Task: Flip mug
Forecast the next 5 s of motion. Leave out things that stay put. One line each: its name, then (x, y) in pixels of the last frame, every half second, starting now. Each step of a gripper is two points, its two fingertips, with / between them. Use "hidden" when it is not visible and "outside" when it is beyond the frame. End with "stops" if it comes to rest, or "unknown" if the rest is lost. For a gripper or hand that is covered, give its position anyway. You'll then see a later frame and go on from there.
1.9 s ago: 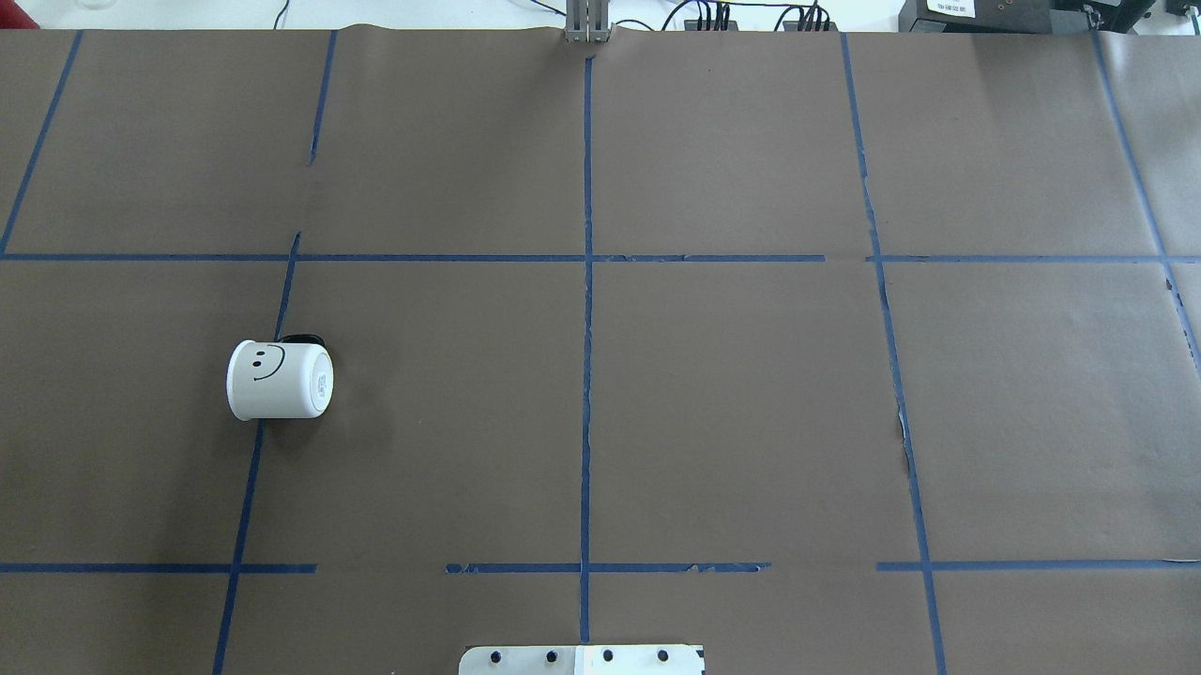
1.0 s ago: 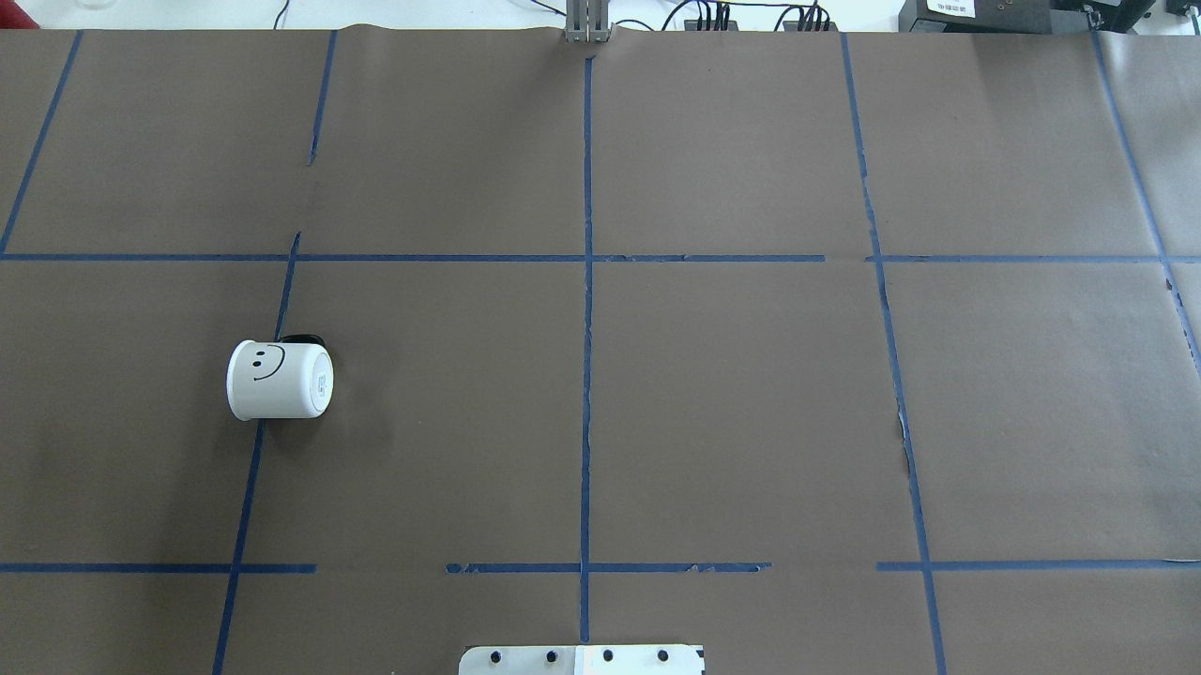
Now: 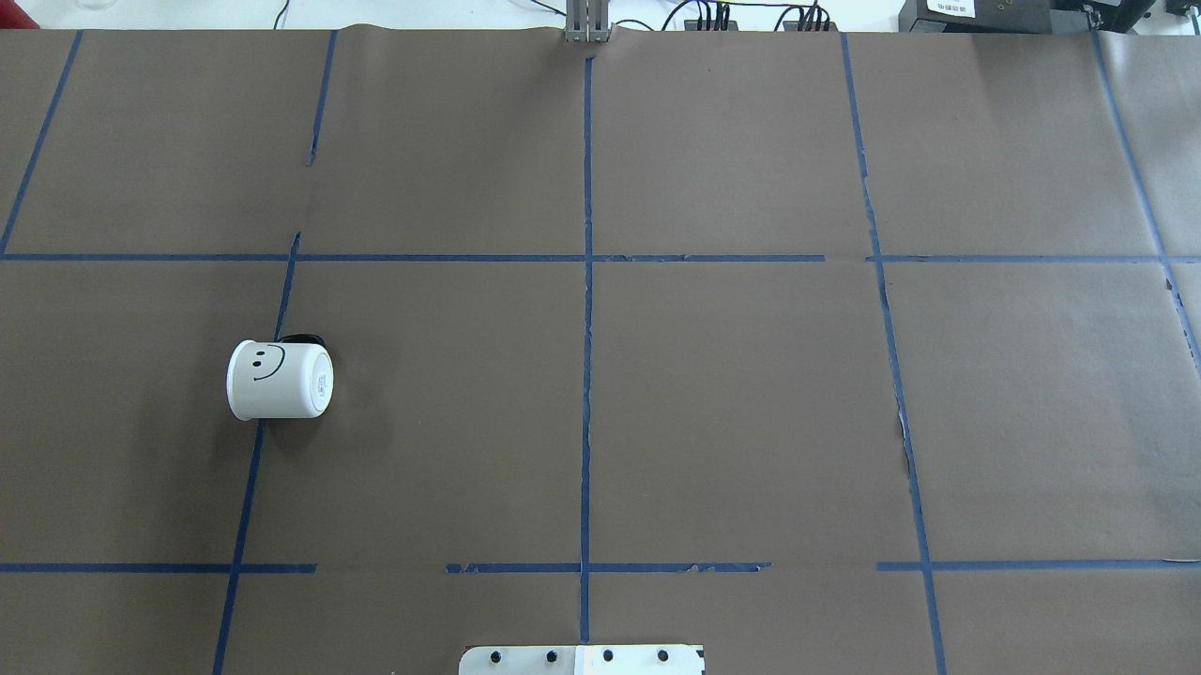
robot's left gripper: outside outside (29, 282)/(57, 273) (139, 313)/(151, 296) (185, 340)/(193, 321) (228, 356)/(234, 343) (233, 364)/(239, 352) (239, 362)/(243, 354) (251, 369)/(256, 362) (259, 368)/(261, 365) (241, 370)/(242, 369)

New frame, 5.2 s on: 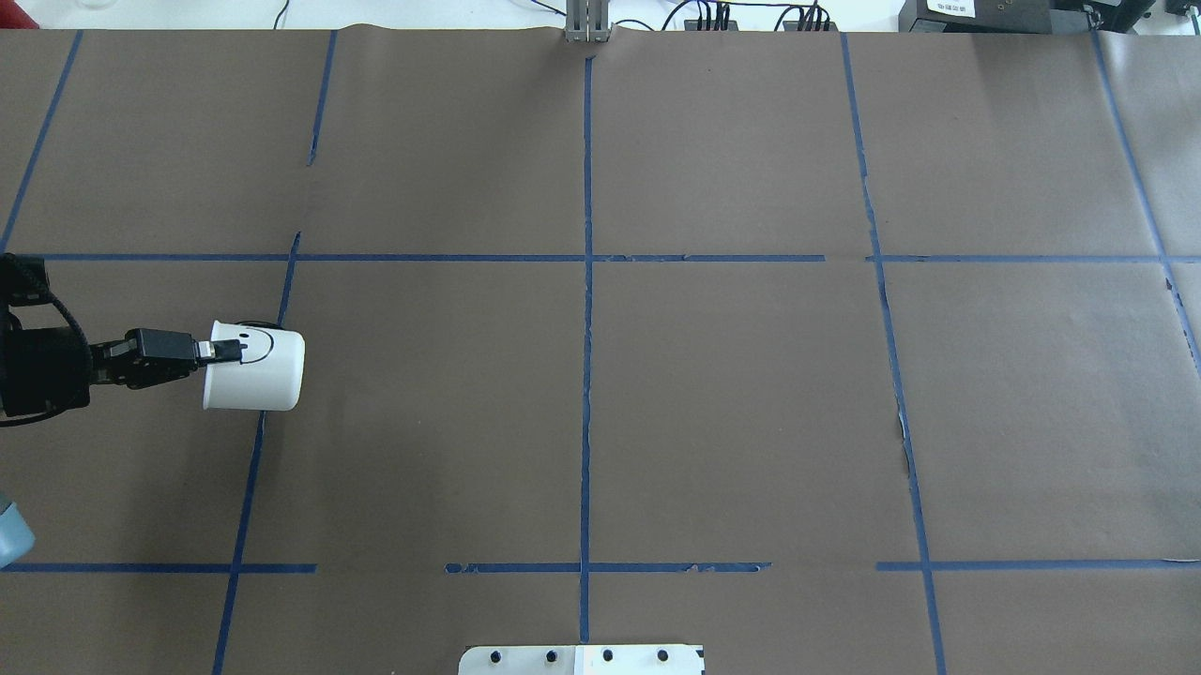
white smiley mug: (253, 366) (296, 330) (386, 295) (478, 321) hidden hidden hidden hidden hidden hidden (572, 386)
robot's left gripper: (239, 353)/(240, 352) (290, 309)/(293, 307) (412, 260)/(418, 258) (505, 297)/(511, 296) (552, 342)/(558, 341) (579, 360)/(584, 360) (587, 364)/(592, 364) (594, 372)/(599, 371) (600, 378)/(608, 377) (579, 376)/(632, 374) (519, 311)/(605, 318)

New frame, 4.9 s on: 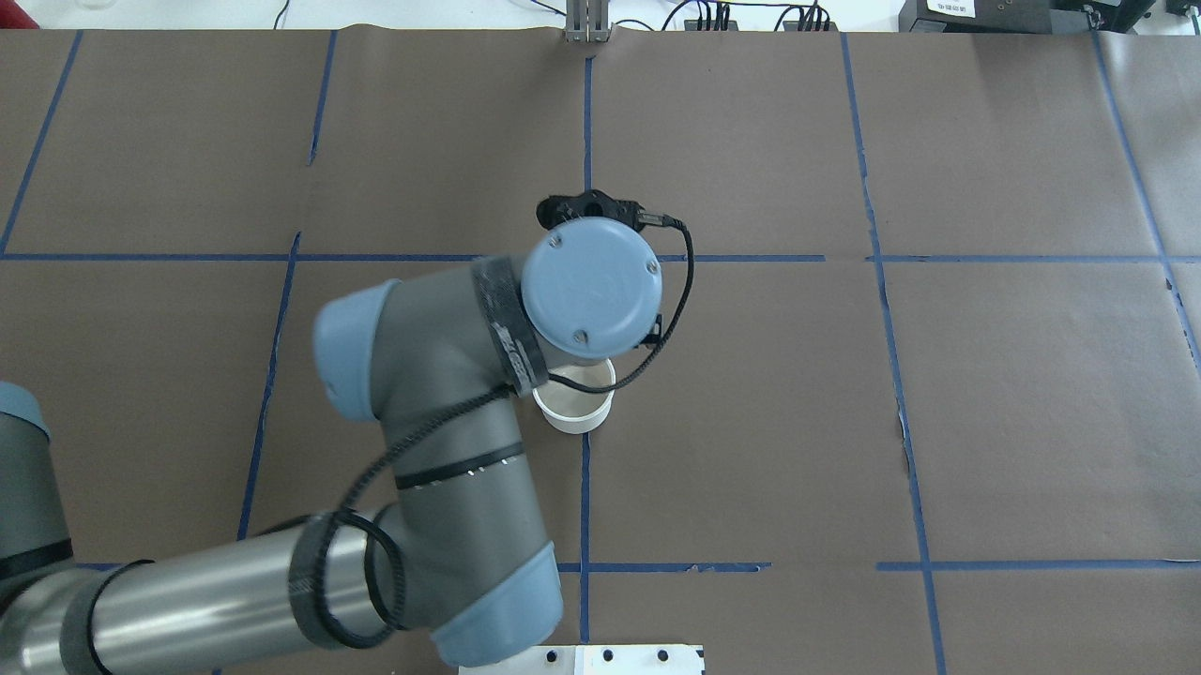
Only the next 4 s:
robot's left gripper: (535, 332)/(617, 337) (395, 174)/(488, 192) (108, 27)/(207, 68) outside outside outside outside stops

